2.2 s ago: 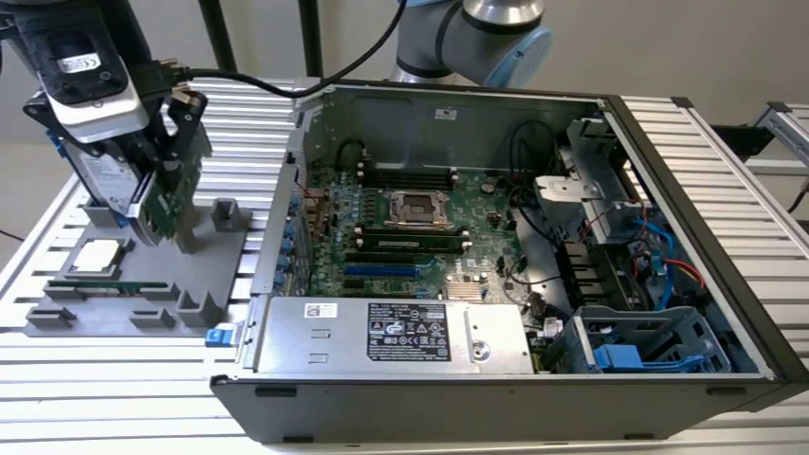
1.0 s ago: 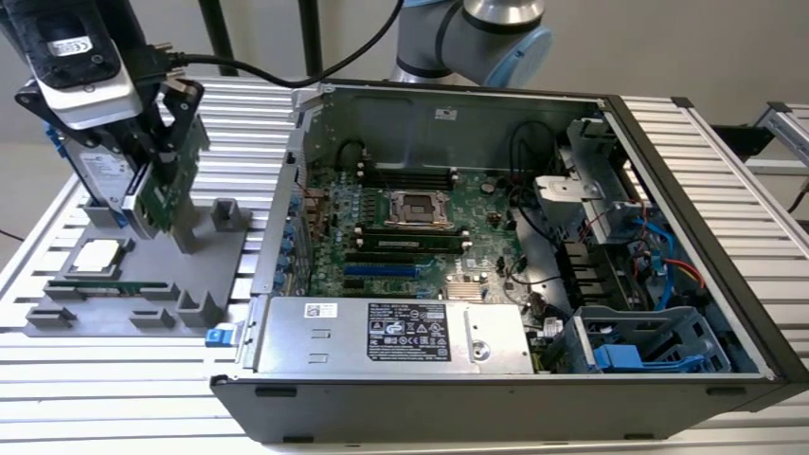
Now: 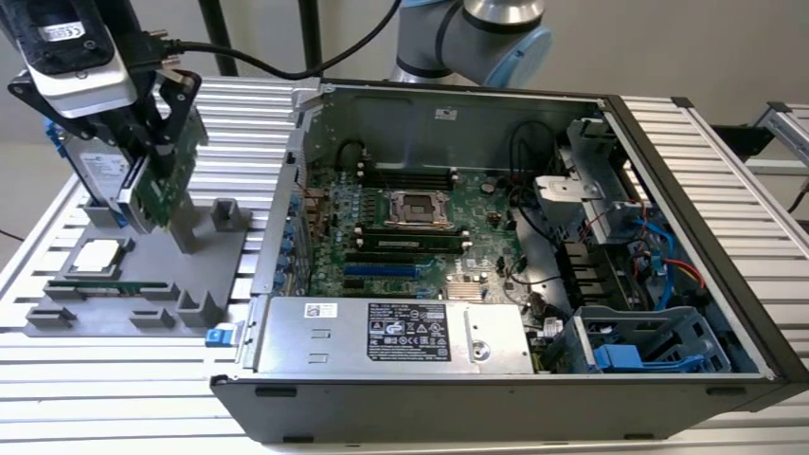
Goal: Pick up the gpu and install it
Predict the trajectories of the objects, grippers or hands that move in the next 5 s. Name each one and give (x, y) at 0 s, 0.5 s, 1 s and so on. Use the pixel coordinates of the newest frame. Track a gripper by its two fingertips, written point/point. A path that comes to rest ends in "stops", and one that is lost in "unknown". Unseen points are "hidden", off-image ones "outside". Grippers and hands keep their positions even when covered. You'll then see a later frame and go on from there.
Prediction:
green graphics card: (162, 173) (161, 169) (160, 166) (158, 163) (157, 160) (155, 157) (154, 154) (153, 151) (152, 148) stops
black two-finger gripper: (143, 167)/(163, 169) (142, 163)/(162, 166) (139, 159)/(160, 161) (138, 155)/(158, 158) (136, 152)/(157, 155) (134, 149)/(155, 152) (133, 146)/(154, 149) (131, 143)/(153, 146) (129, 139)/(150, 142) stops

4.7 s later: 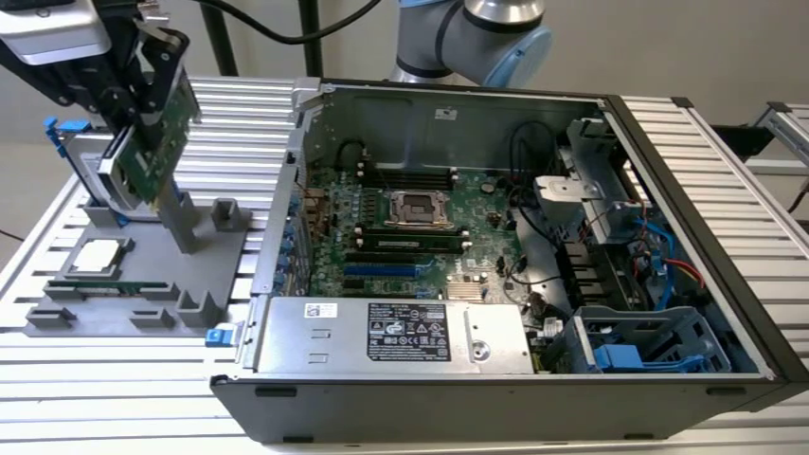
green graphics card: (149, 144) (148, 142) (146, 139) (145, 136) (144, 134) (143, 131) (141, 129) (140, 127) stops
black two-finger gripper: (126, 135)/(149, 138) (125, 133)/(148, 135) (123, 130)/(146, 133) (122, 127)/(145, 130) (120, 124)/(144, 127) (119, 121)/(143, 124) (117, 118)/(141, 121) (116, 117)/(140, 119) stops

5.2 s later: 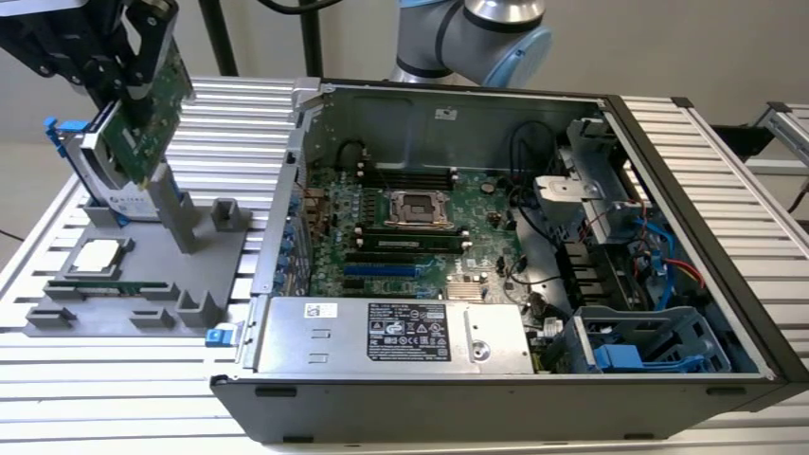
green graphics card: (138, 121) (141, 122) (145, 124) (151, 125) (156, 126) (161, 128) (166, 129) (171, 129) (177, 130) (182, 131) (187, 132)
black two-finger gripper: (114, 111)/(138, 114) (118, 112)/(142, 115) (124, 114)/(147, 116) (129, 115)/(152, 117) (135, 116)/(158, 118) (140, 116)/(163, 119) (146, 117)/(169, 120) (152, 118)/(174, 121) (157, 119)/(179, 121) (163, 120)/(185, 122) (168, 121)/(190, 123)

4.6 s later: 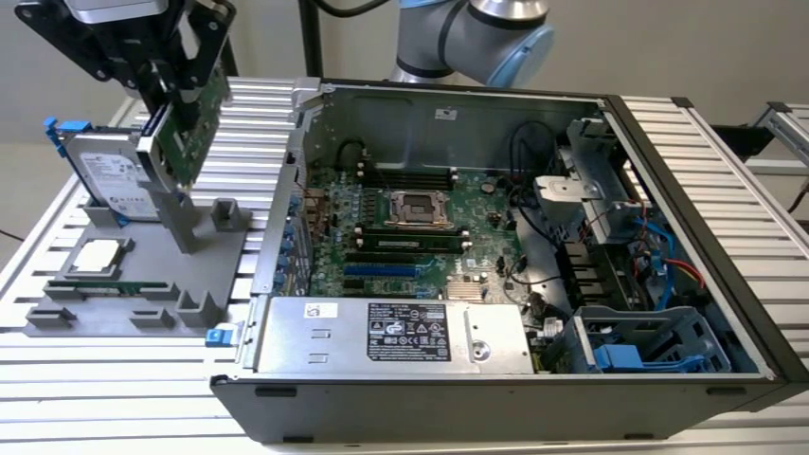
green graphics card: (183, 131) (188, 132) (192, 133) (197, 134) (201, 134) (206, 135) (211, 135) (216, 136) (220, 137) (225, 138) (229, 138)
black two-finger gripper: (164, 120)/(186, 123) (169, 121)/(191, 123) (174, 121)/(196, 124) (179, 122)/(201, 124) (185, 122)/(206, 125) (190, 123)/(211, 126) (195, 124)/(216, 127) (200, 125)/(221, 127) (205, 125)/(225, 128) (209, 125)/(230, 128) (214, 126)/(234, 129)

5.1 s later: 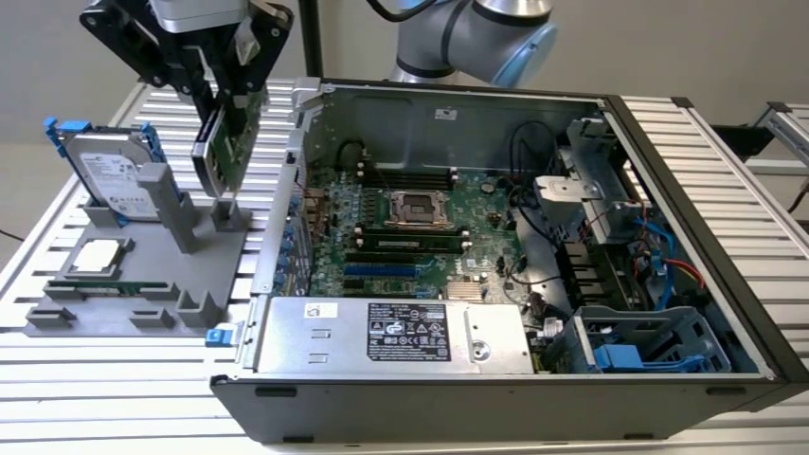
green graphics card: (230, 138) (233, 139) (238, 139) (242, 139) (246, 140) (250, 141) (255, 141) (259, 141) (263, 142) (268, 142) (272, 142)
black two-finger gripper: (215, 126)/(235, 129) (219, 126)/(239, 129) (224, 127)/(244, 129) (228, 128)/(248, 130) (233, 128)/(253, 130) (238, 128)/(258, 130) (243, 128)/(263, 131) (248, 129)/(268, 131) (253, 129)/(272, 132) (258, 129)/(277, 132) (263, 130)/(282, 132)

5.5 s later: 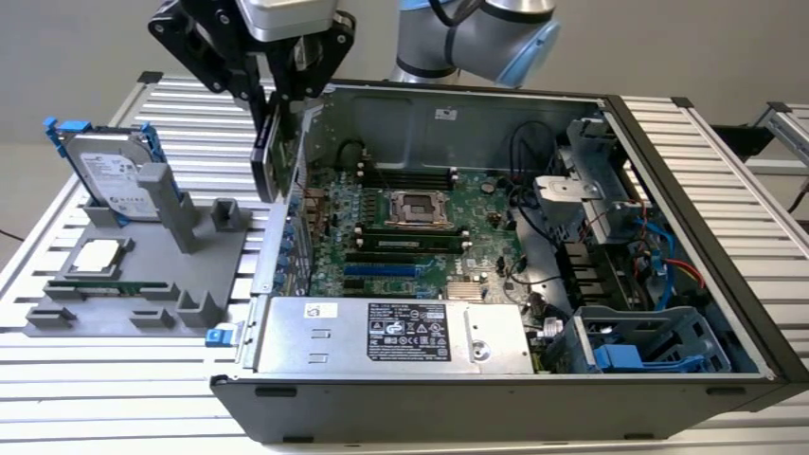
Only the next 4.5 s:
green graphics card: (277, 143) (282, 143) (287, 144) (292, 144) (298, 145) (303, 145) (309, 145) (314, 146) (318, 146) (322, 147)
black two-finger gripper: (268, 130)/(287, 133) (274, 131)/(293, 134) (279, 131)/(298, 134) (285, 133)/(304, 135) (291, 133)/(310, 135) (297, 133)/(316, 136) (303, 134)/(322, 136) (309, 134)/(328, 137) (314, 135)/(333, 137) (319, 135)/(338, 138)

